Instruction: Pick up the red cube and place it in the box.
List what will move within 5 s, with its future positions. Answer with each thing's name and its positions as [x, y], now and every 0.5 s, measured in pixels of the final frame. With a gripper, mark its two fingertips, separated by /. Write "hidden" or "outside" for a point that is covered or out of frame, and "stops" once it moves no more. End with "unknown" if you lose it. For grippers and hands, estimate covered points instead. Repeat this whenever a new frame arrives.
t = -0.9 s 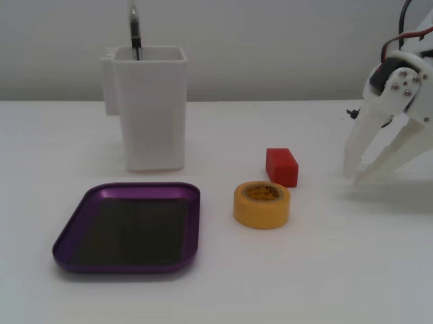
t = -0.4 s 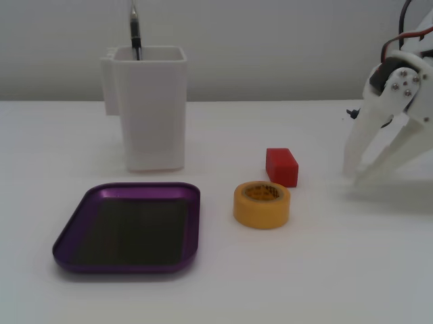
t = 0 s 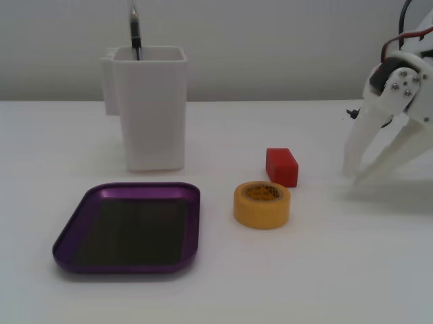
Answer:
red block: [281, 167] [281, 167] [281, 167] [281, 167] [281, 167] [281, 167] [286, 168] [307, 131] [284, 107] [203, 152] [157, 184]
white robot gripper: [348, 176]/[354, 185] [348, 176]/[354, 185] [318, 120]/[334, 142] [289, 64]/[314, 99] [259, 90]/[309, 116] [248, 150]/[310, 161] [263, 173]/[307, 177] [279, 135]/[322, 134] [247, 108]/[305, 108] [176, 152]/[222, 162] [138, 181]/[175, 195]

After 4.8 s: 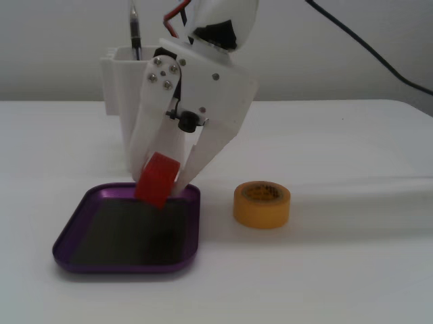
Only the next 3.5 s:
red block: [157, 180] [156, 192] [155, 203] stops
white robot gripper: [137, 180]/[173, 195] [140, 181]/[178, 195] [142, 182]/[183, 195] [139, 181]/[184, 195] outside [332, 0]/[357, 30] [314, 88]/[343, 124] [316, 162]/[350, 187]

